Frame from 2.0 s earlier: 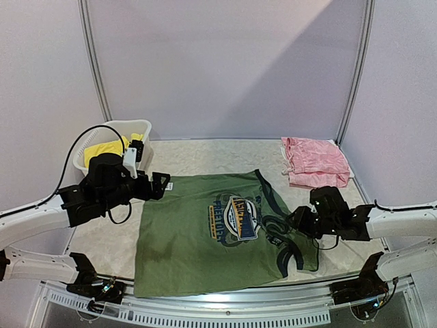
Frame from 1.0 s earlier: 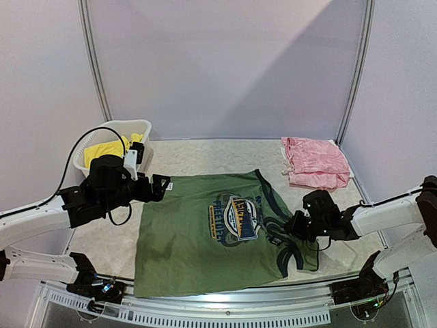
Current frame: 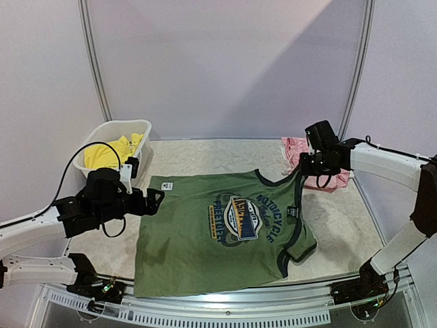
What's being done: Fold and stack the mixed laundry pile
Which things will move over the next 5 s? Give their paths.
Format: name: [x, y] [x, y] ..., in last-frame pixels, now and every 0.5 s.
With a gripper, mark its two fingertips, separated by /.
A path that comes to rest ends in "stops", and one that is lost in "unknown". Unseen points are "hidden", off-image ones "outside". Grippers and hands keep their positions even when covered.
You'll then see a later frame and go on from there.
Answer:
green printed tank top: [218, 231] [221, 228] [223, 226] [224, 227] [224, 227] [224, 227] [224, 227] [224, 227] [226, 226] stops
robot's left gripper: [141, 192]/[164, 195] [137, 203]/[161, 205] [136, 220]/[158, 221] [132, 231]/[155, 232] [136, 218]/[159, 220] [139, 215]/[162, 217] [137, 219]/[159, 221] [136, 220]/[159, 223] [138, 220]/[160, 223] [141, 223]/[163, 227] [145, 223]/[167, 227]
robot's right gripper: [305, 168]/[306, 168] [309, 159]/[311, 158] [310, 160]/[326, 158] [307, 162]/[327, 163] [281, 208]/[302, 205] [279, 236]/[296, 232] [282, 234]/[295, 229] [297, 227]/[298, 227] [324, 213]/[325, 213] [338, 208]/[340, 208] [342, 210]/[350, 210]

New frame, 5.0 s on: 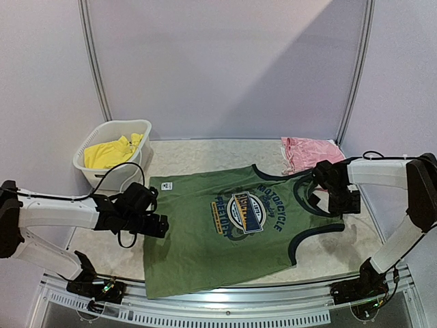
robot's left gripper: [146, 223]/[168, 227] [138, 219]/[163, 223] [133, 224]/[158, 228] [135, 236]/[157, 241] [134, 243]/[154, 248] [133, 253]/[150, 259] [132, 260]/[148, 267] [138, 271]/[152, 283] [150, 287]/[158, 298] [156, 294]/[158, 299] [157, 293]/[157, 293]
robot's right gripper: [342, 210]/[357, 210] [332, 192]/[355, 196] [301, 197]/[325, 201] [285, 223]/[310, 224] [282, 245]/[308, 245] [283, 261]/[300, 262] [287, 261]/[297, 262] [288, 262]/[292, 263] stops

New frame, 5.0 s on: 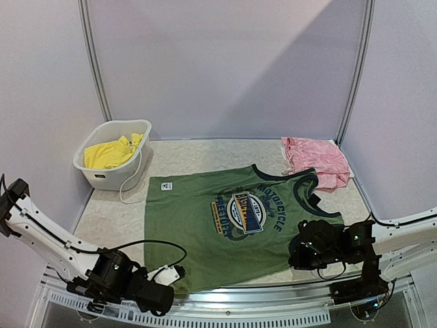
green printed tank top: [228, 226] [228, 224] [228, 222] [228, 221] [228, 224] [228, 225] [228, 224] [229, 219] [229, 216] stops
robot's left gripper: [158, 292]/[158, 292] [155, 287]/[155, 287] [155, 277]/[155, 277] [154, 272]/[154, 272] [157, 277]/[157, 277] [158, 279]/[158, 279] [158, 280]/[158, 280] [154, 269]/[154, 269] [151, 260]/[151, 260] [152, 255]/[152, 255] [149, 251]/[152, 253]
robot's right gripper: [290, 261]/[291, 261] [290, 257]/[291, 257] [288, 247]/[289, 247] [285, 249]/[287, 248] [287, 263]/[301, 263] [287, 265]/[296, 265] [291, 261]/[293, 261] [287, 245]/[288, 245] [282, 230]/[284, 229] [281, 225]/[283, 224] [279, 223]/[283, 222]

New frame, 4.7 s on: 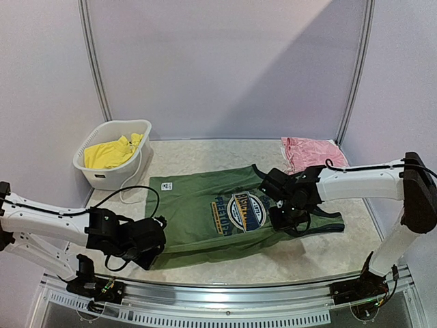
robot's left gripper: [152, 255]/[152, 255] [146, 243]/[152, 247] [151, 232]/[156, 234] [163, 248]/[165, 249] [160, 250]/[161, 250] [157, 247]/[159, 247] [154, 238]/[161, 241] [150, 231]/[159, 235] stops
robot's right gripper: [281, 225]/[283, 224] [273, 219]/[291, 216] [269, 210]/[286, 208] [265, 231]/[265, 230] [268, 229]/[269, 229] [273, 220]/[274, 220] [289, 197]/[297, 197] [326, 209]/[346, 215] [334, 215]/[348, 225] [334, 218]/[345, 226] [340, 218]/[350, 226]

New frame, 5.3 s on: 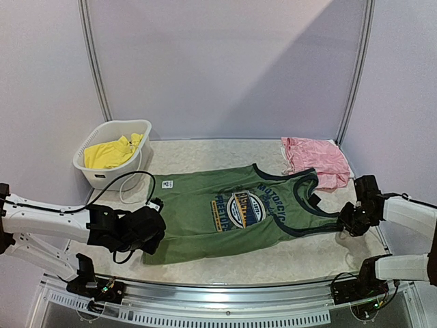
green printed tank top: [230, 214] [230, 214] [230, 214] [231, 213] [231, 213] [231, 213] [231, 213] [231, 213] [231, 216] [232, 226] [234, 233]
robot's left gripper: [150, 233]/[158, 236] [150, 233]/[158, 236] [150, 231]/[158, 234] [150, 232]/[157, 235] [148, 235]/[157, 239] [146, 251]/[160, 258] [146, 265]/[156, 270] [154, 265]/[158, 267] [153, 270]/[153, 270] [145, 278]/[145, 278] [134, 263]/[148, 269]
robot's right gripper: [339, 220]/[347, 227] [339, 224]/[340, 225] [341, 215]/[342, 216] [340, 200]/[341, 201] [329, 192]/[338, 198] [328, 172]/[343, 181] [304, 201]/[318, 205] [293, 215]/[306, 218] [299, 226]/[307, 228] [300, 243]/[310, 244] [300, 230]/[316, 231]

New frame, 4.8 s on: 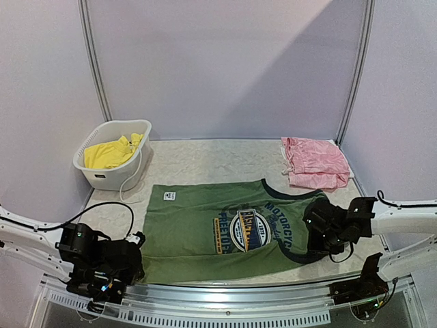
robot's left gripper: [134, 272]/[143, 276] [142, 237]/[157, 242] [149, 196]/[161, 198] [153, 186]/[162, 187] [150, 185]/[157, 185] [154, 184]/[160, 184] [159, 184]/[159, 184] stops
robot's right gripper: [308, 245]/[322, 247] [272, 214]/[287, 214] [269, 200]/[283, 200] [287, 211]/[301, 211] [298, 205]/[312, 206] [297, 208]/[311, 209] [291, 210]/[305, 210] [270, 178]/[283, 181] [261, 182]/[272, 185] [257, 180]/[266, 183] [259, 178]/[263, 179]

